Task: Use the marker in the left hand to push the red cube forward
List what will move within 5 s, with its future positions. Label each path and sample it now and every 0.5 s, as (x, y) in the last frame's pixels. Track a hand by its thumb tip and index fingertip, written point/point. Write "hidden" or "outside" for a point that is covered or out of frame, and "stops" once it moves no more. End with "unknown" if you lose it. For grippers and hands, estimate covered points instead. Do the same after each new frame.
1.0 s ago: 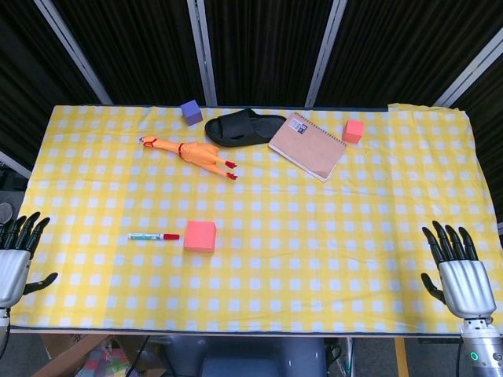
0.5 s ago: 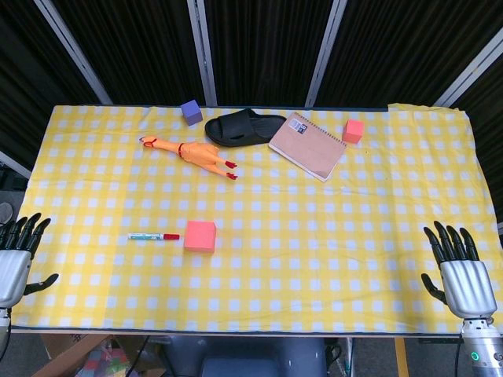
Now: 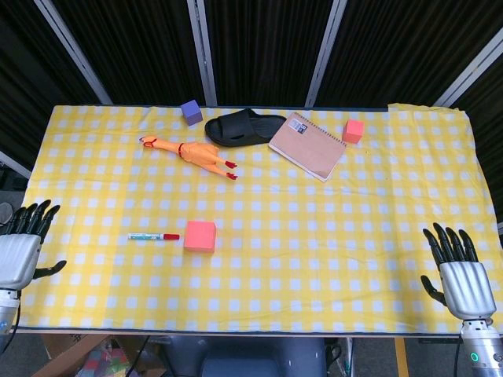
red-capped marker: (154, 236) (154, 236) (154, 236) (154, 236) (155, 237) (155, 238) (160, 237) (176, 236) (196, 238) (199, 240) (215, 240)
large red cube: (200, 236) (200, 236) (200, 236) (200, 236) (200, 236) (200, 236) (204, 236) (216, 236) (236, 238) (238, 239) (253, 239)
left robot hand: (65, 262)/(59, 207) (103, 247)/(101, 224) (124, 238)/(124, 224) (135, 239)/(136, 227) (141, 240)/(141, 231) (143, 240)/(143, 234) (148, 240)/(148, 234) (167, 238)/(167, 232) (186, 240)/(186, 235) (187, 242)/(187, 236) (201, 243)/(202, 236)

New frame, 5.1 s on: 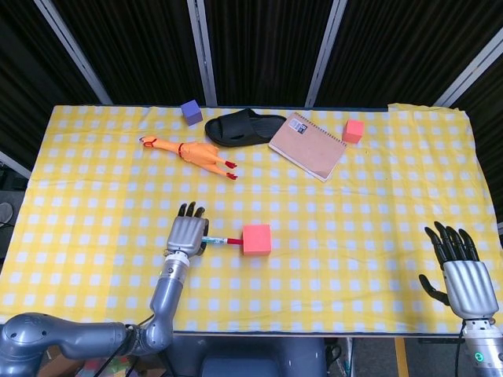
red-capped marker: (218, 240) (239, 243) (242, 243) (246, 243) (264, 245) (266, 243) (252, 238) (189, 229) (154, 232) (156, 221) (156, 221)
large red cube: (256, 240) (278, 242) (282, 243) (285, 243) (302, 243) (314, 244) stops
left robot hand: (204, 243)/(205, 236) (226, 245)/(227, 238) (228, 245)/(229, 239) (232, 245)/(233, 238) (250, 246)/(251, 239) (252, 244)/(254, 237) (239, 239)/(240, 232) (175, 232)/(176, 226) (140, 236)/(141, 229) (137, 243)/(140, 208) (99, 256)/(98, 203)
right robot hand: (420, 275)/(427, 228) (421, 275)/(427, 228) (422, 275)/(428, 228) (422, 275)/(428, 228) (423, 276)/(430, 228) (425, 276)/(434, 228) (428, 276)/(437, 229) (426, 276)/(435, 229) (424, 276)/(431, 229) stops

